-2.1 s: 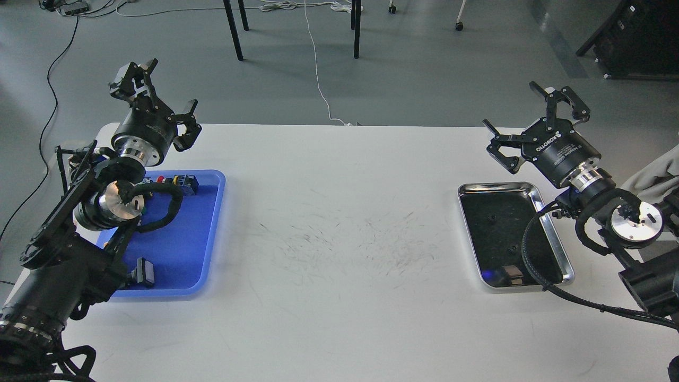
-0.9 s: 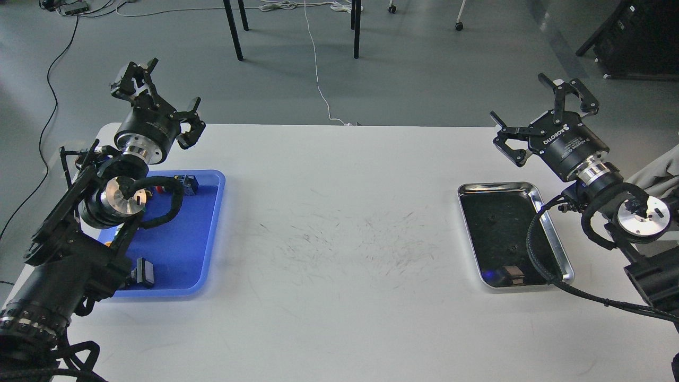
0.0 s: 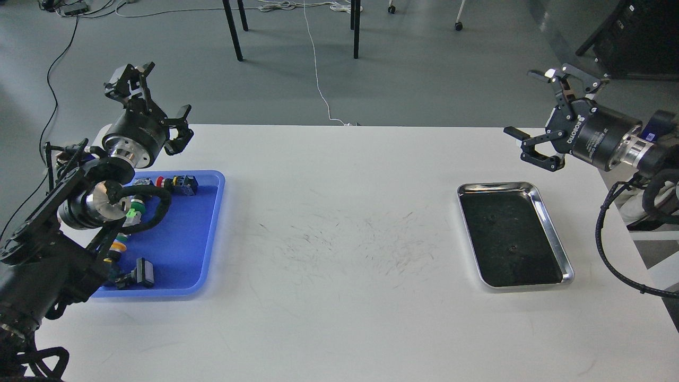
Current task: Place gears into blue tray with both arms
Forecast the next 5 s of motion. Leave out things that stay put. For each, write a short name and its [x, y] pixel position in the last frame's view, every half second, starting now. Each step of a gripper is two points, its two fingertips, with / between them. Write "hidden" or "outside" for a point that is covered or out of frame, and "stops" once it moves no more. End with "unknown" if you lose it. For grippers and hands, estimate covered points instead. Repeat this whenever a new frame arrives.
small black gear: [492, 219] [492, 219] [492, 219] [492, 219] [492, 219] [492, 219] [492, 219] [491, 218] [482, 206] [442, 172] [311, 170]
robot's left gripper: [149, 67]/[185, 105] [151, 65]/[184, 104] [137, 75]/[170, 113] [135, 72]/[166, 112] [140, 74]/[170, 113] [140, 73]/[171, 113] [141, 73]/[172, 112] [143, 73]/[174, 112] [146, 72]/[177, 111] [146, 72]/[176, 111] [135, 72]/[166, 112]
robot's right gripper: [538, 69]/[510, 119] [518, 171]/[548, 197] [530, 188]/[575, 192] [506, 219]/[548, 220] [497, 217]/[539, 217] [482, 215]/[522, 215] [480, 219]/[514, 218] [482, 219]/[502, 219] [495, 214]/[496, 214] [455, 153]/[455, 153] [293, 181]/[294, 182]

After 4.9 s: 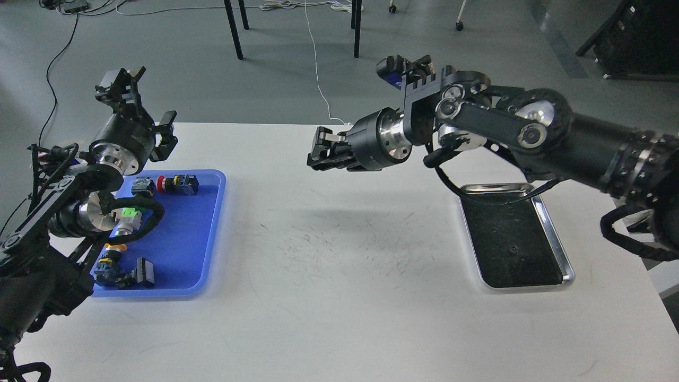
small black gear: [313, 162] [301, 205] [321, 219] [333, 243] [335, 256] stops
robot's left gripper: [139, 72]/[170, 111] [123, 75]/[155, 114] [131, 63]/[159, 104] [117, 63]/[147, 102] [123, 60]/[153, 100] [125, 60]/[156, 100] [129, 61]/[160, 101] [130, 68]/[159, 107] [140, 95]/[153, 134] [220, 109]/[204, 131] [274, 178]/[245, 177]
robot's right gripper: [315, 161]/[316, 162] [304, 205]/[305, 205] [329, 217]/[331, 218] [335, 251]/[339, 253] [334, 253]/[343, 257] [331, 249]/[344, 255] [313, 220]/[340, 234] [288, 147]/[317, 177] [353, 30]/[353, 83] [462, 47]/[435, 92] [479, 84]/[453, 127]

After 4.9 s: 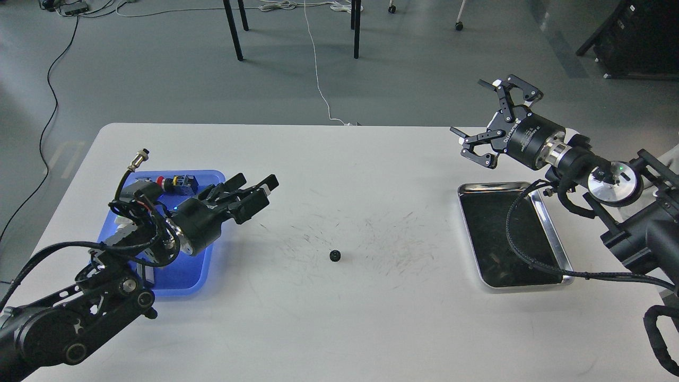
small black gear: [335, 256] [335, 256] [335, 256] [335, 256] [335, 256] hidden hidden [335, 256] [335, 256] [333, 252] [306, 235]
robot's left gripper: [276, 179]/[247, 179] [300, 216]/[271, 211] [277, 226]/[246, 216] [303, 221]/[270, 206] [334, 207]/[301, 185] [357, 232]/[327, 207] [353, 244]/[323, 222] [360, 261]/[336, 242] [353, 258]/[338, 246] [341, 254]/[340, 253] [321, 224]/[320, 223]
robot's right gripper: [480, 83]/[454, 125] [480, 98]/[457, 140] [492, 121]/[466, 161] [525, 122]/[493, 160] [554, 115]/[516, 153] [561, 120]/[523, 158] [569, 116]/[530, 154] [574, 113]/[533, 150] [573, 109]/[532, 147] stops

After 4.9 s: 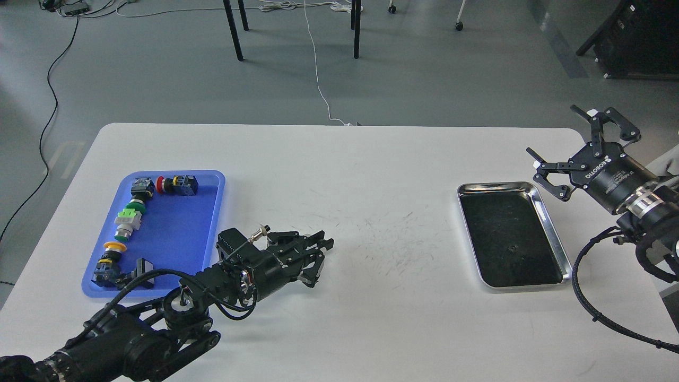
small black gear: [323, 242] [232, 203] [173, 191] [169, 209] [166, 220] stops
robot's left gripper: [328, 237]/[326, 236] [238, 186]/[237, 185] [177, 188]/[175, 187] [170, 212]/[165, 211] [185, 212]/[149, 204] [155, 80]/[122, 95] [162, 13]/[162, 57] [170, 37]/[186, 81] [150, 43]/[167, 86] [162, 60]/[178, 102] [157, 65]/[172, 106]
robot's right gripper: [572, 107]/[531, 146] [570, 106]/[530, 145] [569, 106]/[528, 145] [569, 107]/[528, 145] [569, 106]/[528, 145] [574, 87]/[535, 131] [541, 58]/[535, 112] [538, 124]/[579, 143] [526, 191]/[571, 198] [500, 220]/[544, 224] [481, 241]/[523, 238]

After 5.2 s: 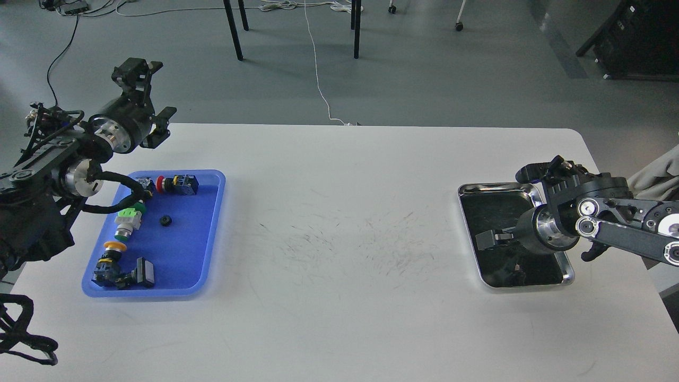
small black gear: [513, 248] [513, 248] hidden [511, 250] [513, 248] [513, 248] [510, 235] [456, 116] [329, 195] [316, 254] [317, 257]
robot's left gripper: [155, 66]/[170, 107] [157, 66]/[172, 107] [158, 67]/[174, 108] [160, 68]/[175, 108] [161, 68]/[176, 109] [160, 67]/[175, 108] [160, 67]/[175, 108] [159, 67]/[174, 108] [137, 73]/[152, 114] [131, 73]/[147, 114] [122, 71]/[139, 112]
robot's right gripper: [482, 242]/[524, 239] [488, 243]/[528, 240] [495, 248]/[531, 245] [503, 251]/[529, 248] [512, 247]/[531, 245] [523, 246]/[523, 246] [517, 231]/[518, 231] [453, 117]/[454, 117] [335, 199]/[336, 199] [317, 255]/[318, 255] [317, 253]/[319, 253]

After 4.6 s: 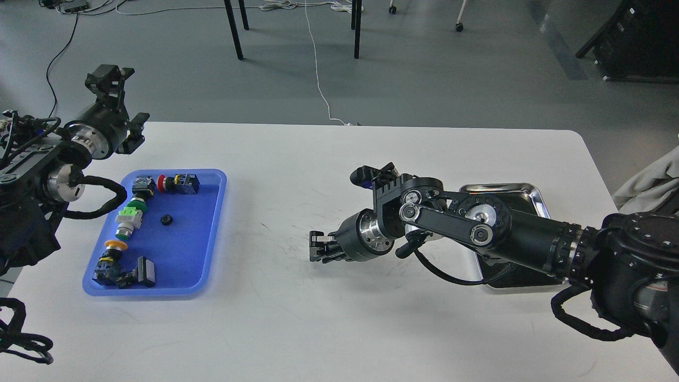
robot's left gripper: [127, 72]/[143, 113] [121, 71]/[139, 112] [119, 70]/[136, 111] [121, 71]/[138, 112] [124, 58]/[139, 101] [195, 47]/[188, 87] [309, 186]/[277, 169] [329, 240]/[300, 210] [334, 266]/[308, 236] [337, 268]/[318, 248] [329, 267]/[327, 265]
robot's right gripper: [317, 256]/[318, 256] [317, 253]/[320, 254] [310, 251]/[340, 256] [298, 170]/[330, 193] [388, 18]/[375, 73] [559, 44]/[516, 86] [600, 101]/[551, 130] [596, 119]/[549, 146] [587, 122]/[542, 149] stops

